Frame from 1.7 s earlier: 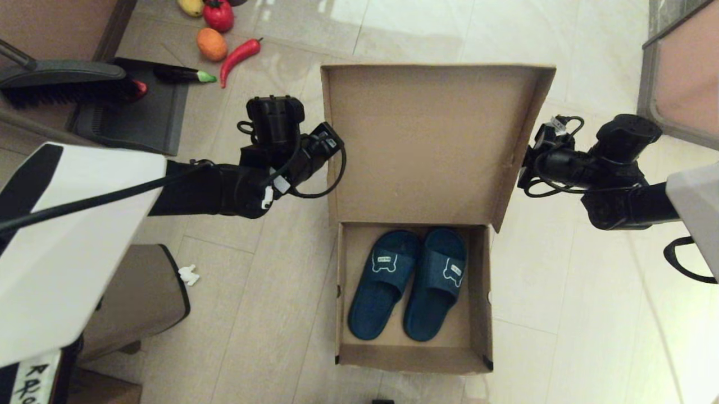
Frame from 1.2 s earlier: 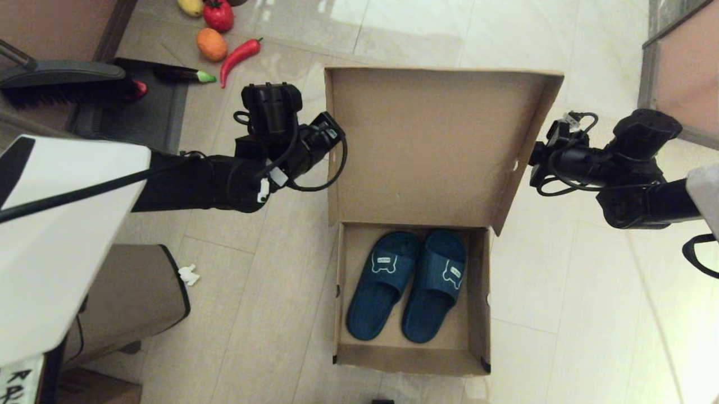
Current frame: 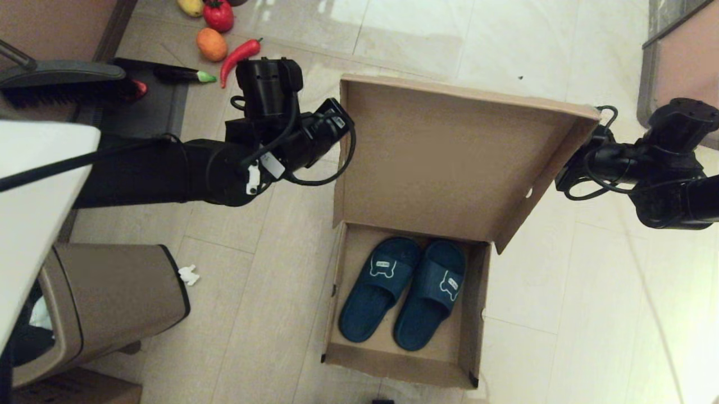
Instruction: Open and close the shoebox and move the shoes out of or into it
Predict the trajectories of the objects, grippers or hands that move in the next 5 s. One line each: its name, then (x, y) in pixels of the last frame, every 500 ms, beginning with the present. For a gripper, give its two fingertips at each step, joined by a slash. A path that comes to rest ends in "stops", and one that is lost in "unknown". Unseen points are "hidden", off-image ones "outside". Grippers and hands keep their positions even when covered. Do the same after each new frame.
brown cardboard shoebox: (435, 214) (439, 221) (440, 230) (439, 243) (432, 277) (430, 304) (419, 311) (406, 312) stops
robot's left gripper: (343, 129)/(344, 128) (340, 124)/(342, 123) (321, 108)/(323, 107) (307, 55)/(309, 53) (370, 89)/(372, 87) (451, 182)/(453, 181) (460, 312)/(463, 313) (384, 311)/(386, 311) (339, 284)/(341, 284) (323, 244)/(324, 244) (309, 248)/(310, 249)
robot's right gripper: (522, 147)/(521, 149) (537, 164)/(536, 165) (542, 173)/(541, 175) (551, 182)/(550, 184) (569, 215)/(568, 217) (584, 235)/(583, 237) (572, 224)/(570, 225) (552, 230)/(552, 231) (533, 281)/(534, 281) (520, 287)/(521, 287) (510, 293)/(511, 293)

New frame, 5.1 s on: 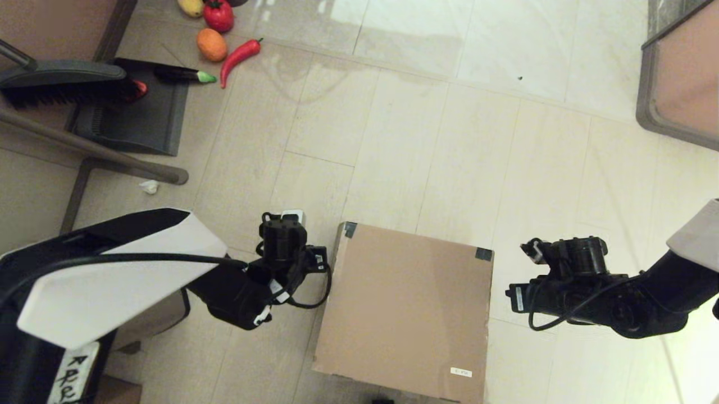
brown cardboard shoebox: (406, 312) (406, 312) (409, 306) (408, 277) (408, 272) (408, 272) (408, 272) (408, 272) (404, 272) (399, 272) (398, 272)
robot's left gripper: (310, 249)/(311, 249) (315, 255)/(317, 255) (323, 234)/(324, 234) (323, 192)/(324, 192) (304, 173)/(306, 173) (289, 197)/(290, 197) (279, 215)/(281, 215) (271, 217)/(272, 217) (256, 212)/(257, 211) (241, 206)/(243, 205) (190, 205)/(192, 205)
robot's right gripper: (508, 293)/(509, 293) (492, 288)/(493, 288) (483, 265)/(484, 265) (486, 232)/(487, 232) (513, 214)/(515, 214) (503, 217)/(505, 217) (488, 201)/(490, 201) (503, 207)/(504, 207) (487, 219)/(489, 219) (491, 201)/(493, 201) (558, 236)/(559, 235)

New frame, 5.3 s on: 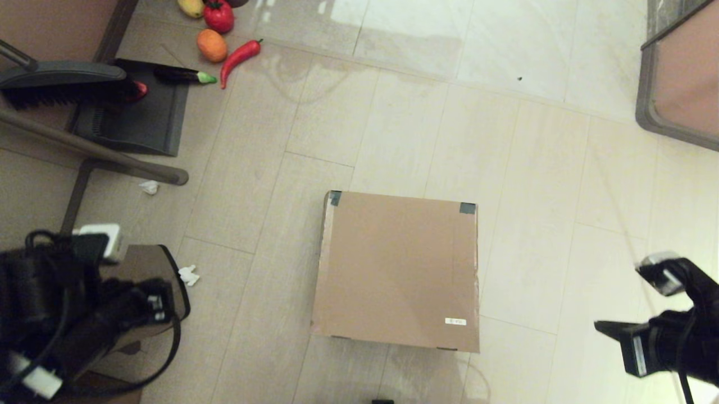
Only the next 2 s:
robot's left gripper: (152, 286)/(155, 285) outside outside outside outside
robot's right gripper: (594, 321)/(596, 321) outside outside outside outside

